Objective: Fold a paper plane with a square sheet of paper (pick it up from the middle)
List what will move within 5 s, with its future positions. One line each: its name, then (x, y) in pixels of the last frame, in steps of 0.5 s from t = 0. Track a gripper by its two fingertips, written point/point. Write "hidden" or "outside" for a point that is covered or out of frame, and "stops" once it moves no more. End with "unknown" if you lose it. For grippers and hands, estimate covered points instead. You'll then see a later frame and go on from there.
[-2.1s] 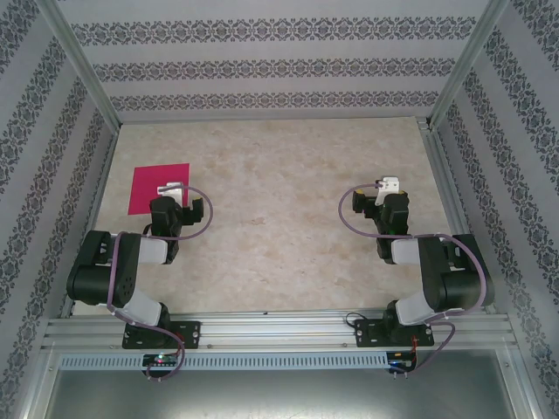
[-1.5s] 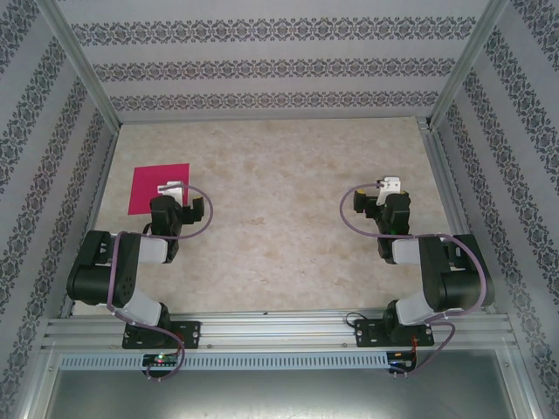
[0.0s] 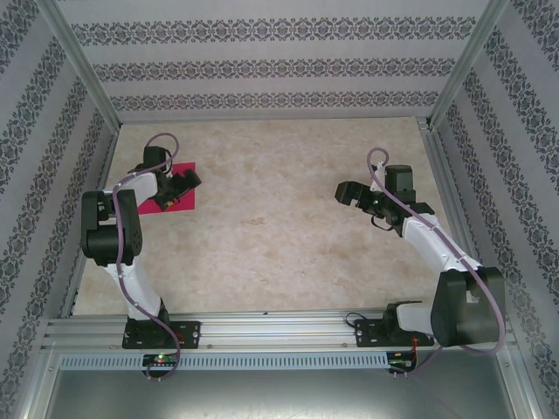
red square sheet of paper: (167, 188) (254, 202) (258, 203) (264, 206) (277, 216) (279, 216) (281, 218) (286, 220) (285, 221) (285, 226) (285, 230)
robot's left gripper: (175, 201)/(197, 186) (254, 216)/(277, 204) (217, 188)/(242, 172) (185, 205)/(210, 189) (188, 199)/(212, 185) (190, 201)/(215, 187) (197, 204)/(222, 193) (200, 204)/(225, 195) (199, 206)/(224, 197) (198, 204)/(224, 195) (209, 212)/(233, 203)
robot's right gripper: (338, 192)/(362, 200) (332, 198)/(355, 207) (287, 202)/(307, 208) (248, 217)/(265, 220) (286, 237)/(302, 236) (278, 209)/(295, 212) (278, 228)/(294, 226) (286, 217)/(305, 211) (260, 207)/(278, 208) (257, 228)/(273, 224) (272, 210)/(299, 207)

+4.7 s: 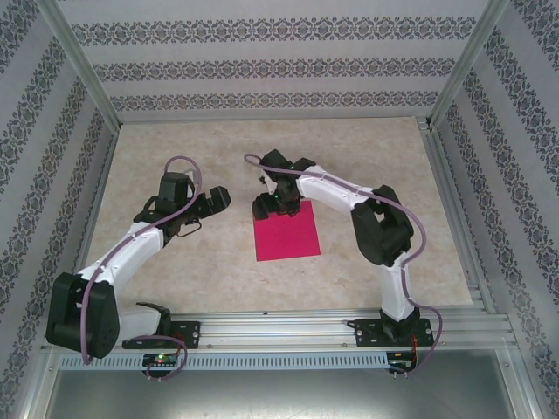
red square sheet of paper: (285, 230) (284, 230) (284, 230) (282, 228) (276, 216) (268, 211) (275, 216) (278, 219) (279, 219) (277, 216) (280, 220)
robot's left gripper: (201, 206)/(226, 197) (209, 212)/(233, 203) (208, 212)/(233, 203) (208, 212)/(233, 203) (207, 210)/(232, 201) (214, 210)/(237, 201) (223, 210)/(246, 202) (228, 211)/(251, 203) (229, 210)/(252, 202) stops
robot's right gripper: (261, 217)/(281, 214) (275, 221)/(303, 216) (273, 231)/(301, 226) (276, 231)/(298, 228) (275, 215)/(283, 215) (265, 204)/(274, 211) (276, 212)/(292, 220) (280, 211)/(295, 219) (283, 214)/(296, 220) (279, 210)/(290, 213) (285, 218)/(301, 221)

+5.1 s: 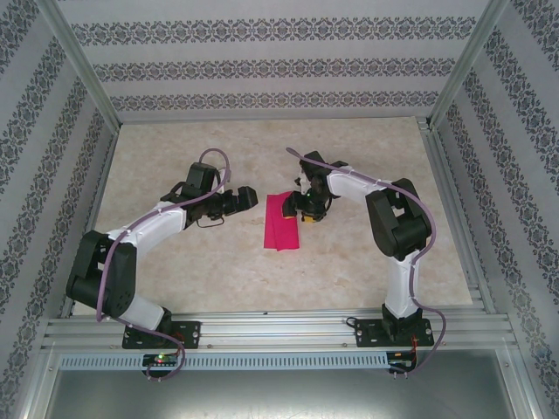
robot's left gripper: (233, 208)/(256, 201) (234, 209)/(257, 202) (234, 208)/(256, 200) (235, 208)/(254, 200) (239, 208)/(253, 201) (241, 208)/(254, 202) (244, 210)/(254, 205) (266, 214)/(266, 214) (270, 218)/(271, 218) stops

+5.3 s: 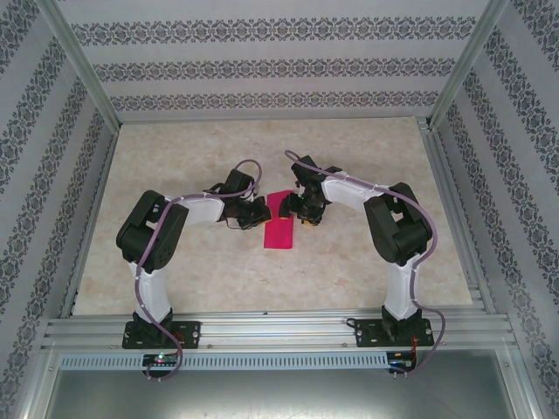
robot's left gripper: (270, 219)/(271, 219) (260, 203)/(263, 202) (258, 208)/(260, 207) (266, 215)/(268, 213) (273, 219)/(274, 218) stops
robot's right gripper: (284, 218)/(302, 223) (285, 218)/(304, 223) (285, 218)/(304, 223) (285, 219)/(304, 223) (285, 219)/(304, 223) (286, 213)/(306, 219) (281, 209)/(283, 210) (286, 225)/(287, 226) (286, 222)/(287, 223) (289, 233)/(289, 233) (285, 231)/(286, 231)

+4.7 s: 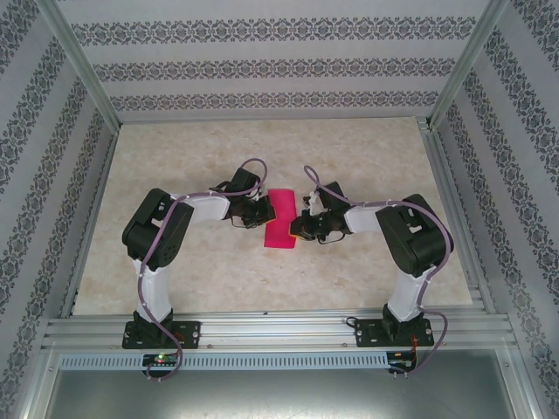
robot's right gripper: (289, 233)/(290, 233) (288, 241)/(288, 242) (288, 240)/(289, 240) (289, 245)/(290, 245) (287, 207)/(288, 207) (290, 217)/(291, 218) (288, 206)/(289, 206) (291, 207)/(292, 208) (294, 203)/(295, 204) (295, 195)/(296, 195) (297, 197)/(298, 198)

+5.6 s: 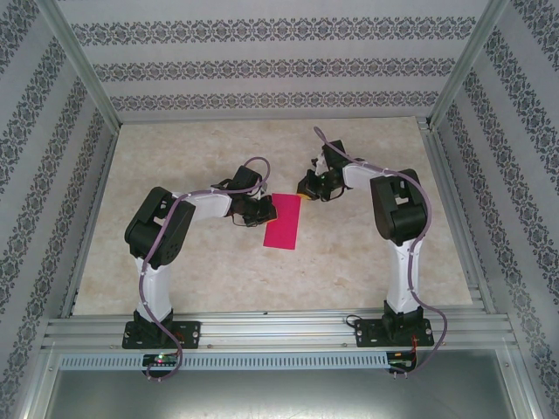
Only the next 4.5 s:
robot's left gripper: (275, 219)/(276, 219) (275, 219)/(276, 218) (275, 219)/(276, 219) (275, 219)/(276, 218) (275, 219)/(276, 219) (275, 219)/(276, 219) (275, 219)/(276, 219) (275, 219)/(276, 219) (273, 219)/(277, 218) (264, 216)/(271, 213)
robot's right gripper: (298, 194)/(299, 194) (299, 191)/(300, 192) (291, 223)/(292, 223) (293, 227)/(294, 228) (289, 246)/(291, 247) (295, 195)/(296, 195) (295, 202)/(297, 203) (296, 196)/(297, 198) (296, 197)/(299, 199) (295, 204)/(302, 207)

